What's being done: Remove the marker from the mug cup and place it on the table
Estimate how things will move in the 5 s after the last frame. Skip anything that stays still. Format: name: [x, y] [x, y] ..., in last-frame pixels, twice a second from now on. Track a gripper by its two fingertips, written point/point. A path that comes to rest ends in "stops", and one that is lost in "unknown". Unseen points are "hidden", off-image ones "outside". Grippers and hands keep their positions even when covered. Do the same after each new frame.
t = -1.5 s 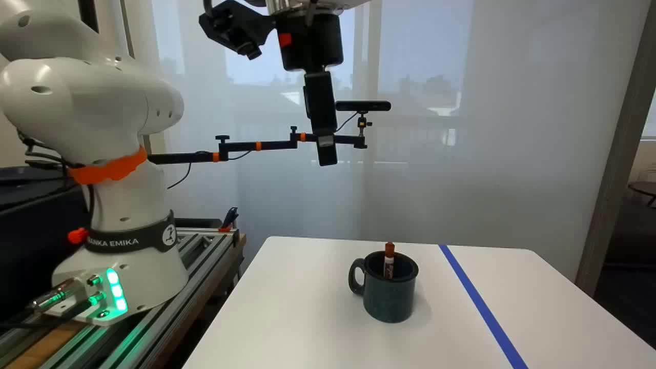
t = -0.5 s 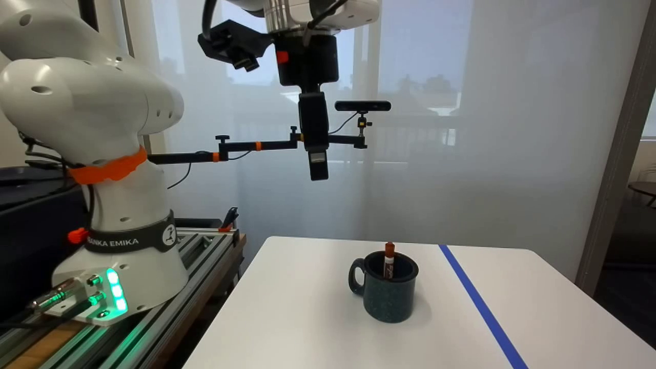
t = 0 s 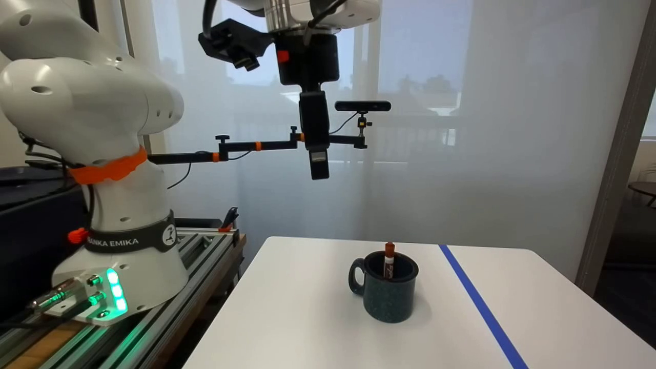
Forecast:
gripper: [321, 179]/[317, 162] [360, 194]/[342, 176] [386, 238]/[356, 215] [396, 245]/[362, 222] [399, 249]/[365, 226] [403, 257]/[368, 233] [409, 264]/[377, 242] [411, 266]/[382, 245] [408, 271]/[381, 250] [406, 272]/[382, 253] [399, 269]/[385, 258]

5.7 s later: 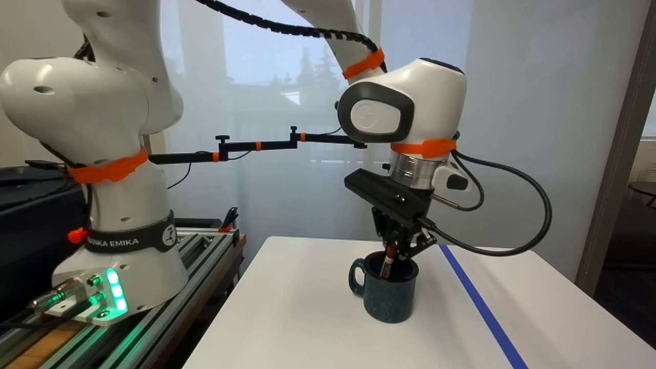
brown Expo marker: [385, 272] [401, 244] [437, 202] [478, 233] [464, 272] [452, 337] hidden hidden hidden hidden hidden
gripper: [395, 266]/[388, 260] [411, 241]/[404, 237] [442, 195]/[434, 191] [505, 215]/[493, 211] [475, 268]/[465, 261] [465, 324]/[455, 315] outside/[464, 359] outside outside outside outside/[394, 355]

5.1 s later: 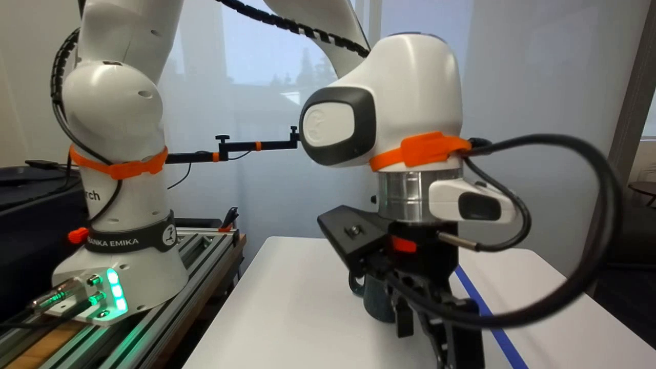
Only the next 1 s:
gripper: outside/[404, 337] [457, 270]/[431, 243] [419, 228]/[414, 211]

